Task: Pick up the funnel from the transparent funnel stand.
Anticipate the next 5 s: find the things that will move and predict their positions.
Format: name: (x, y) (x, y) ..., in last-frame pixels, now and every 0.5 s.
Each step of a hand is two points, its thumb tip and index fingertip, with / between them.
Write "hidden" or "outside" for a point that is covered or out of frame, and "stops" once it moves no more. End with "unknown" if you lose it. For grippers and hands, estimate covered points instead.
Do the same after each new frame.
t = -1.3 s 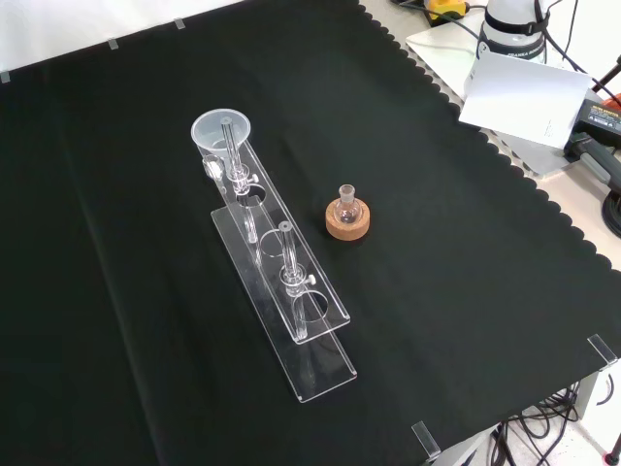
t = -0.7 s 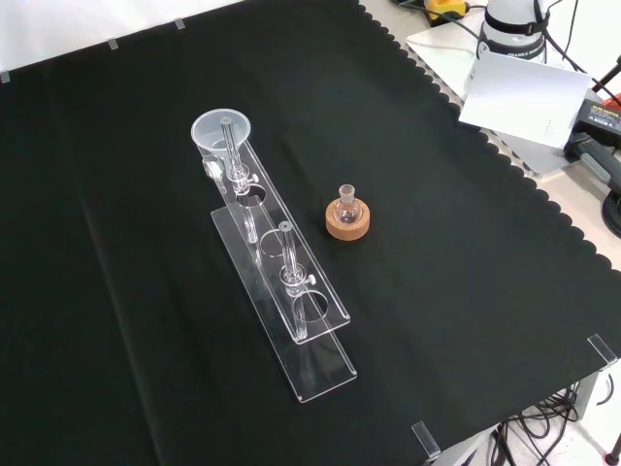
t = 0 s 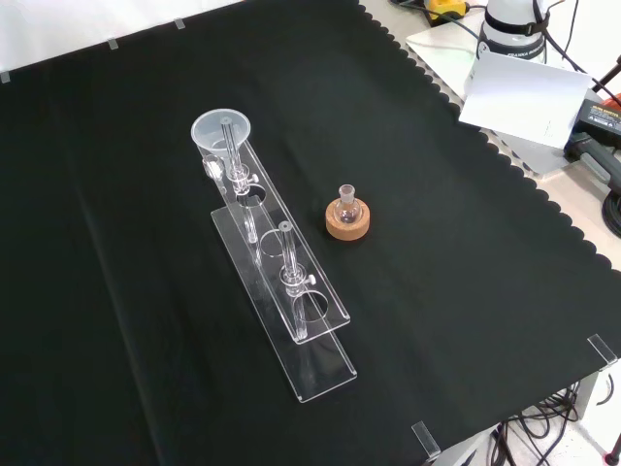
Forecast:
white five-fingered robot hand: outside outside outside (276, 7)/(186, 0) (266, 47)/(179, 26) (273, 76)/(181, 66) (278, 101)/(181, 99) (277, 113)/(178, 116) (271, 122)/(174, 126) (273, 130)/(172, 137) (275, 136)/(172, 144)

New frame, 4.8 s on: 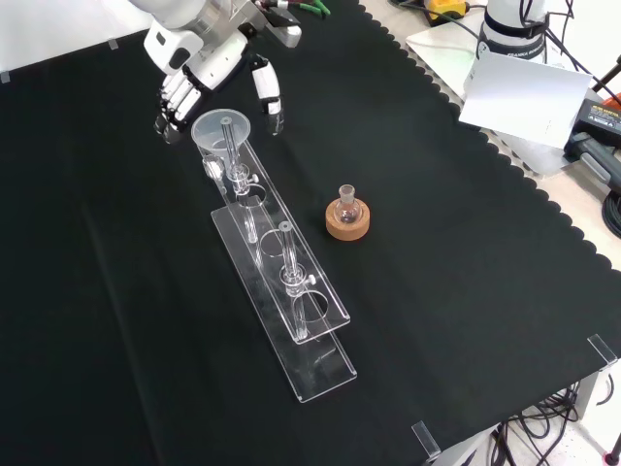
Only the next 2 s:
white five-fingered robot hand: (275, 134)/(172, 143) (275, 138)/(172, 146) (268, 142)/(168, 146) (266, 147)/(170, 151) (263, 147)/(179, 149)

